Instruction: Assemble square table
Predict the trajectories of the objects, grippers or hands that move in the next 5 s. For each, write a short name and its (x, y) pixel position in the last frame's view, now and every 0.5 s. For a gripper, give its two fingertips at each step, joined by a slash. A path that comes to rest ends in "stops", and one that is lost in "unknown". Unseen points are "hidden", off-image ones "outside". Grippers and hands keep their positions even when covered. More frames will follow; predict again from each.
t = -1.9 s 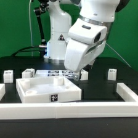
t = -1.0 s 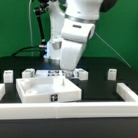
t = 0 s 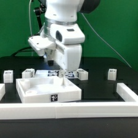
white square tabletop: (47, 90) (47, 90) (47, 90) (47, 90) (47, 90) (49, 89) (51, 90) (68, 91) (77, 92) (83, 93) (89, 94)
gripper: (59, 76)/(50, 67) (56, 77)/(48, 67) (47, 79)/(38, 70) (47, 83)/(38, 73) (46, 84)/(39, 76) (43, 81)/(42, 79) (43, 81)/(42, 79) (64, 81)/(63, 80) (73, 81)/(72, 80) (80, 83)/(79, 82) (91, 84)/(90, 83)

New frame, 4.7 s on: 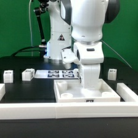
white square tabletop: (85, 93) (91, 95) (96, 96) stops
gripper: (83, 84)/(83, 82) (96, 85)/(96, 83) (97, 87)/(95, 82) (93, 81)/(90, 70) (93, 71)/(92, 61) (91, 70)/(96, 62) (92, 69)/(105, 63) (92, 67)/(110, 65) (96, 65)/(114, 66) (100, 68)/(118, 69) (102, 69)/(120, 69)

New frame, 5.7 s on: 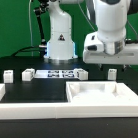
white table leg: (112, 74) (112, 74) (112, 74) (112, 74) (112, 74) (111, 70) (109, 66) (108, 66) (104, 65) (101, 64) (98, 62)
gripper: (104, 70)/(122, 71) (104, 72)/(122, 72) (105, 74)/(122, 74) (104, 75)/(121, 75) (108, 75)/(117, 75) (108, 73)/(116, 72) (105, 64)/(113, 63) (102, 67)/(111, 66) (97, 61)/(106, 59) (96, 62)/(105, 60) (93, 56)/(103, 55)

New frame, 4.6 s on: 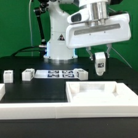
white table leg: (100, 63) (99, 62) (101, 63) (103, 64) (108, 64) (112, 65) (116, 69) (119, 73) (121, 75) (124, 79) (124, 80)
gripper: (96, 60)/(105, 58) (93, 56)/(102, 55) (96, 56)/(105, 55) (97, 57)/(107, 56) (104, 56)/(115, 54) (110, 58)/(120, 57) (110, 61)/(120, 60) (116, 65)/(126, 64) (116, 67)/(126, 65) (117, 71)/(128, 70) (119, 72)/(129, 71)

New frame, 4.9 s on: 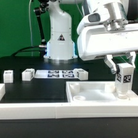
white table leg: (124, 80) (124, 81) (123, 83) (123, 84) (122, 85) stops
gripper: (119, 72)/(129, 71) (119, 73)/(129, 72) (118, 76)/(128, 75) (117, 78)/(127, 77) (111, 80)/(132, 77) (110, 75)/(133, 71) (112, 71)/(134, 67) (110, 76)/(132, 69) (112, 75)/(134, 68) (113, 74)/(133, 68) (112, 75)/(134, 70)

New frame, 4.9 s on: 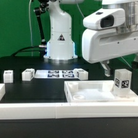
gripper: (112, 74)/(133, 69) (112, 77)/(134, 71) (119, 77)/(129, 74) (119, 77)/(129, 74) (116, 77)/(128, 76) (117, 76)/(127, 77) (120, 75)/(129, 77) (120, 75)/(134, 78) (116, 74)/outside (113, 76)/outside (113, 78)/(136, 74)

